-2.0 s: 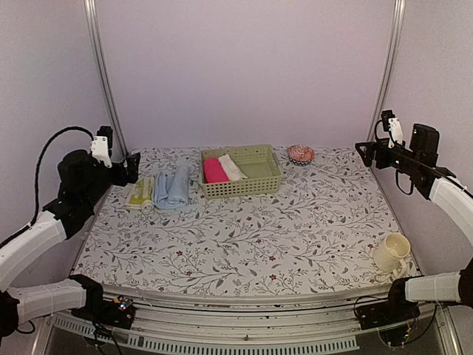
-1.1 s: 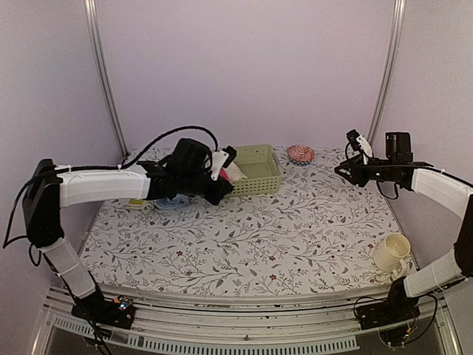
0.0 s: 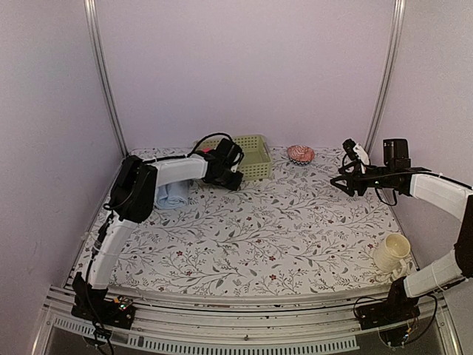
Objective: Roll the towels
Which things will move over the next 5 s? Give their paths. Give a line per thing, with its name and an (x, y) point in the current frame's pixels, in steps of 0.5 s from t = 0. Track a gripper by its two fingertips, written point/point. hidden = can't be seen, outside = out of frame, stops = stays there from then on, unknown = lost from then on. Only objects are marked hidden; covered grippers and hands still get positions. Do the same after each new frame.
light blue towel: (171, 189) (171, 189) (172, 189) (175, 187) (240, 171) (240, 232) (243, 231) stops
robot's left gripper: (231, 182)/(236, 184) (183, 175)/(189, 175) (152, 194)/(159, 194) (166, 172)/(166, 172) (233, 91)/(233, 91) (288, 193)/(288, 193) (300, 183)/(300, 183) (302, 186)/(303, 187) (227, 179)/(236, 182) (194, 189)/(204, 192) (188, 192)/(199, 194)
robot's right gripper: (331, 181)/(338, 171) (330, 182)/(338, 172) (330, 184)/(337, 173) (329, 184)/(337, 174) (342, 136)/(350, 126) (331, 176)/(334, 163) (310, 193)/(315, 177) (303, 182)/(303, 182) (332, 202)/(339, 195) (330, 229)/(329, 217) (322, 244)/(318, 231)

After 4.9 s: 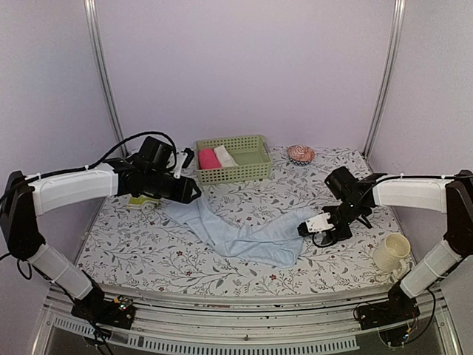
light blue towel: (245, 232) (245, 232) (245, 232) (247, 231) (265, 214) (269, 211) (269, 211) (269, 211) (269, 211) (269, 211) (259, 198)
robot's left gripper: (189, 192)/(200, 194) (185, 194)/(196, 196) (184, 193)/(195, 195) (169, 194)/(182, 195) (168, 206)/(174, 206) (179, 216)/(190, 222) (174, 219)/(182, 226) (178, 219)/(186, 227) (180, 214)/(185, 220) (182, 217)/(185, 221) (177, 203)/(177, 203)
robot's right gripper: (322, 243)/(318, 231) (322, 237)/(318, 225) (324, 235)/(322, 225) (326, 217)/(326, 217) (349, 178)/(350, 177) (342, 184)/(343, 184) (341, 185)/(342, 184) (339, 186)/(340, 186) (338, 187)/(339, 187) (338, 188)/(338, 187) (340, 172)/(341, 172)

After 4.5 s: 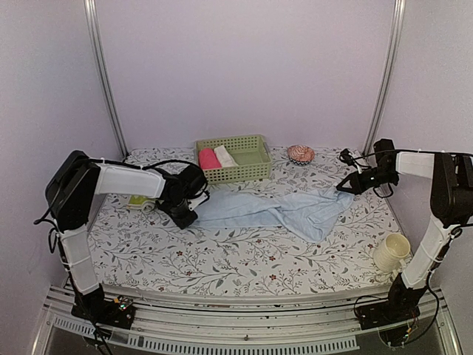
light blue towel: (269, 211) (259, 197) (248, 183) (248, 198) (253, 231) (251, 232) (251, 232) (251, 232) (252, 231) stops
robot's left gripper: (182, 218)/(184, 221) (176, 198)/(176, 198) (144, 143)/(144, 143) (116, 145)/(116, 145) (155, 183)/(156, 183) (155, 191)/(165, 193) (158, 237)/(162, 237) (154, 249)/(159, 249) (154, 254)/(157, 254) (156, 248)/(160, 248) (154, 271)/(158, 270)
robot's right gripper: (338, 188)/(338, 187) (341, 167)/(342, 167) (364, 111)/(365, 111) (379, 142)/(379, 141) (344, 168)/(345, 168) (342, 171)/(348, 168) (351, 236)/(357, 222) (345, 255)/(350, 234) (369, 224)/(377, 200) (358, 224)/(362, 203) (344, 235)/(347, 221)

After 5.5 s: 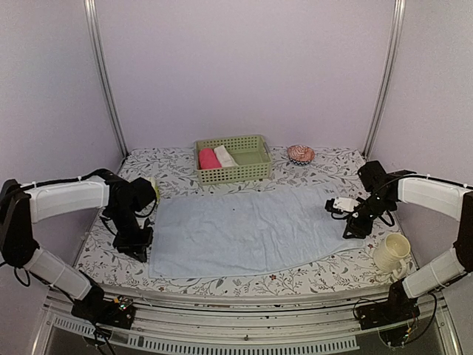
robot's left gripper: (144, 262)/(146, 262) (164, 239)/(164, 239) (154, 222)/(162, 222) (162, 193)/(169, 192) (151, 197)/(156, 195) (162, 194)/(169, 191) (163, 199)/(171, 196) (165, 197)/(172, 195) (164, 198)/(171, 196) stops
robot's right gripper: (345, 236)/(348, 222) (353, 254)/(355, 246) (367, 250)/(368, 243) (346, 192)/(350, 186) (337, 189)/(342, 186) (333, 185)/(339, 183) (330, 181)/(337, 180) (329, 181)/(335, 180) (330, 184)/(336, 182) (335, 184)/(336, 184) (338, 184)/(338, 184)

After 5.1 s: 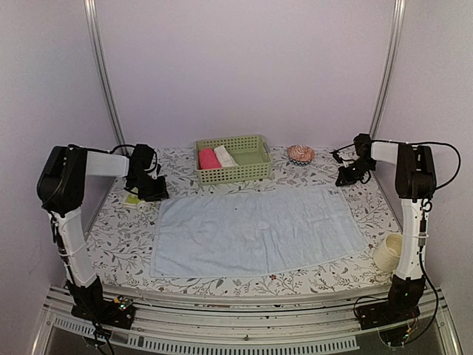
light blue towel: (253, 231) (254, 230) (255, 228) (256, 232) (256, 241) (256, 246) stops
robot's left gripper: (161, 199)/(168, 197) (165, 198)/(165, 198) (155, 186)/(155, 186) (147, 187)/(147, 187) (145, 219)/(145, 219) (140, 235)/(140, 235) (140, 245)/(140, 245) (142, 254)/(142, 254) (141, 257)/(143, 257) (157, 223)/(161, 222) (239, 225)/(242, 225)
robot's right gripper: (338, 184)/(338, 184) (338, 184)/(338, 184) (345, 172)/(345, 172) (351, 181)/(352, 181) (364, 200)/(364, 200) (365, 217)/(365, 216) (369, 225)/(369, 225) (372, 228)/(372, 227) (370, 228)/(373, 224) (357, 162)/(362, 153) (360, 78)/(343, 87)

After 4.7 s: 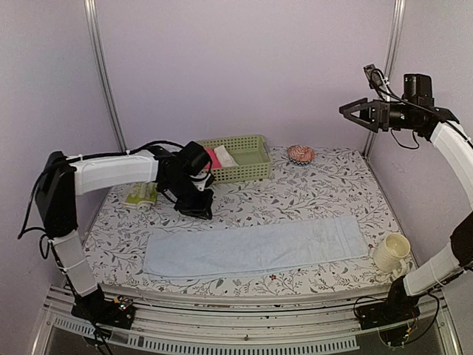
light blue towel: (255, 248) (255, 248) (255, 248) (255, 248) (255, 248) (256, 244) (257, 240) (257, 240) (256, 240) (251, 241) (248, 242)
robot's left gripper: (207, 218)/(210, 218) (252, 230)/(254, 231) (278, 234)/(280, 234) (254, 253)/(255, 253) (210, 241)/(210, 241) (190, 248)/(190, 248) (195, 234)/(195, 234) (187, 227)/(187, 227) (173, 232)/(173, 232) (158, 241)/(158, 241) (161, 217)/(170, 217)
robot's right gripper: (345, 114)/(340, 111) (373, 62)/(351, 74) (369, 72)/(347, 84) (337, 167)/(350, 161) (348, 221)/(351, 217) (345, 224)/(348, 221) (332, 190)/(344, 184) (334, 181)/(346, 174) (339, 175)/(349, 161) (346, 181)/(361, 167) (339, 218)/(340, 218)

